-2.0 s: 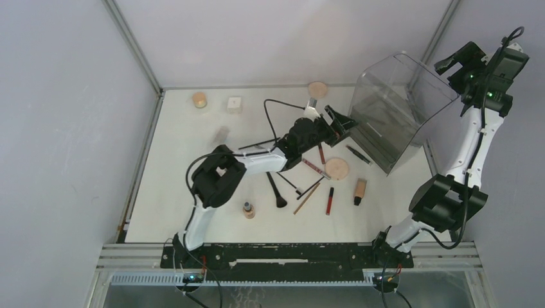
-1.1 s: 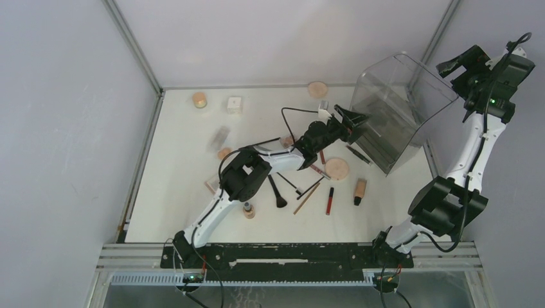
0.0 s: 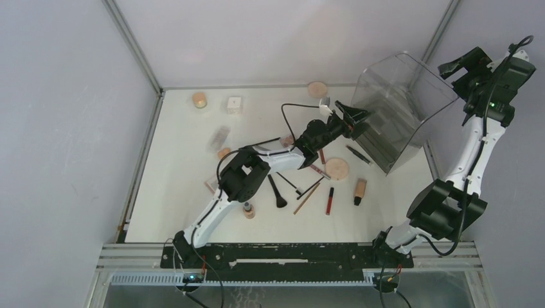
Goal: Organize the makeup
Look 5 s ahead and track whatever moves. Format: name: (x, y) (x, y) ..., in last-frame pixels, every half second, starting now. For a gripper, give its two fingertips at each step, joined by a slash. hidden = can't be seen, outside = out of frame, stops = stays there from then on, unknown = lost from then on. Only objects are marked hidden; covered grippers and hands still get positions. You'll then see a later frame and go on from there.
clear makeup organizer with hinged lid: (400, 109) (401, 108) (402, 106) (403, 102) (405, 99) (406, 97) (408, 94) (417, 87) (423, 85) stops
robot's left gripper: (372, 122)/(374, 110) (373, 117)/(373, 108) (375, 104)/(372, 97) (380, 91)/(376, 86) (386, 80)/(381, 75) (387, 79)/(384, 75) (382, 89)/(380, 84) (353, 107)/(351, 104) (346, 114)/(344, 112) (340, 115)/(342, 113) (294, 108)/(311, 107)
robot's right gripper: (440, 67)/(457, 85) (439, 73)/(455, 92) (444, 73)/(461, 93) (445, 66)/(466, 85) (433, 90)/(454, 109) (411, 96)/(428, 113) (417, 73)/(431, 84) (454, 37)/(469, 50) (465, 35)/(476, 51) (459, 38)/(474, 51) (385, 66)/(408, 68)

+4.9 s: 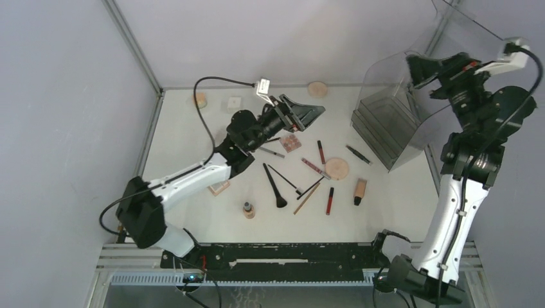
robot's left gripper: (310, 107)/(322, 107) (218, 134)/(239, 124) (207, 150)/(229, 140) (204, 149)/(227, 141) (201, 149)/(225, 141) (202, 148)/(225, 139) (202, 149)/(226, 141) (202, 149)/(225, 141) (198, 146)/(222, 138) (196, 149)/(219, 139) (201, 151)/(224, 142)
robot's right gripper: (410, 55)/(432, 60) (324, 105)/(350, 104) (310, 93)/(333, 90) (311, 89)/(330, 86) (310, 94)/(326, 85) (310, 98)/(323, 84) (317, 97)/(321, 90) (318, 97)/(318, 97) (313, 115)/(313, 115) (305, 95)/(309, 92) (308, 106)/(321, 97)

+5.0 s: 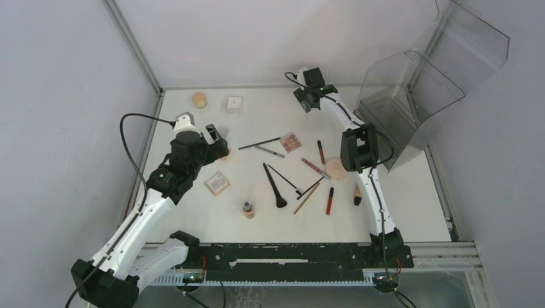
robot's right gripper: (308, 107)/(322, 97) (308, 105)/(319, 95) (314, 99)/(321, 91) (311, 99)/(316, 91) (308, 99)/(310, 94) (309, 98)/(309, 98) (310, 116)/(310, 116) (306, 88)/(317, 85) (312, 95)/(322, 99) (307, 92)/(315, 98) (311, 91)/(316, 97)

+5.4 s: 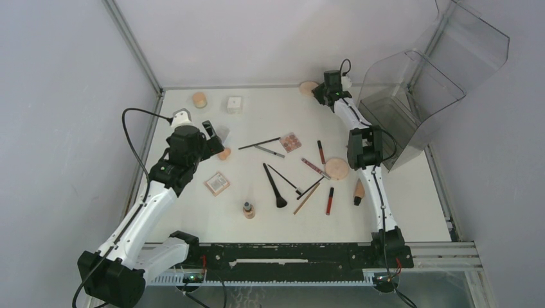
round beige powder puff: (309, 88) (309, 88) (314, 89) (318, 89) (318, 89) (318, 89) (318, 89) (318, 89) (318, 96) (316, 105) (311, 117)
robot's left gripper: (195, 149)/(218, 139) (195, 149)/(218, 139) (194, 149)/(217, 139) (189, 148)/(212, 138) (191, 151)/(215, 141) (192, 151)/(215, 141) (192, 151)/(215, 141) (191, 151)/(214, 142) (189, 150)/(212, 141) (187, 150)/(210, 140) (189, 158)/(210, 147)
robot's right gripper: (313, 91)/(315, 95) (314, 94)/(314, 94) (314, 97)/(314, 97) (314, 96)/(314, 96) (318, 83)/(324, 90) (321, 91)/(327, 99) (324, 94)/(325, 96) (324, 96)/(324, 96) (324, 100)/(324, 100) (322, 106)/(322, 106) (316, 121)/(316, 121)

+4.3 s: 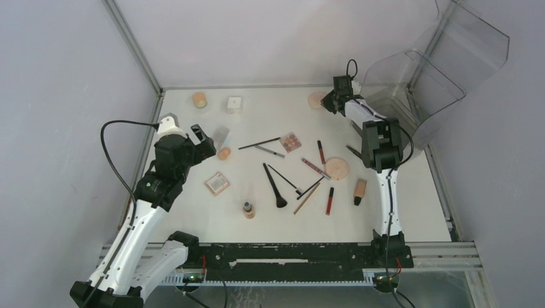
round beige powder puff: (318, 100) (313, 113) (318, 120) (351, 120) (384, 120) (393, 120) (388, 121) (382, 122) hidden hidden hidden
robot's left gripper: (187, 150)/(210, 140) (189, 153)/(211, 143) (188, 162)/(209, 151) (188, 166)/(207, 155) (188, 171)/(207, 160) (186, 175)/(205, 163) stops
robot's right gripper: (323, 104)/(323, 104) (319, 115)/(319, 115) (312, 121)/(312, 121) (331, 108)/(331, 108) (406, 122)/(406, 122) (402, 125)/(402, 125) (396, 125)/(396, 125) (388, 127)/(388, 127) (392, 108)/(398, 111) (381, 107)/(396, 113) (352, 166)/(368, 169)

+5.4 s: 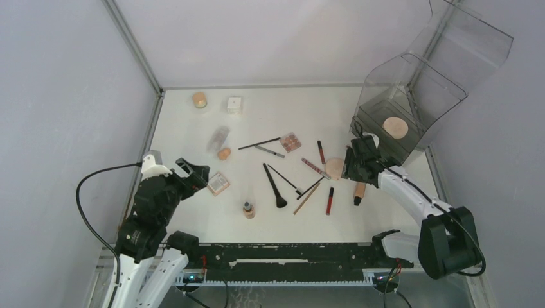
round beige powder puff: (336, 168) (336, 168) (341, 153) (348, 134) (363, 125) (377, 117) stops
robot's left gripper: (187, 177)/(207, 166) (186, 179)/(206, 168) (186, 179)/(206, 168) (185, 179)/(205, 168) (185, 179)/(205, 168) (184, 180)/(204, 169) (183, 181)/(203, 170) (189, 187)/(211, 175) (179, 162)/(203, 150) (179, 117)/(199, 104) (200, 126)/(224, 126)
robot's right gripper: (345, 175)/(358, 177) (343, 167)/(353, 170) (345, 167)/(345, 167) (362, 128)/(362, 128) (404, 108)/(408, 110) (382, 106)/(389, 109) (315, 148)/(325, 147) (289, 174)/(301, 170) (318, 167)/(333, 166) (319, 165)/(332, 164) (326, 165)/(341, 165)

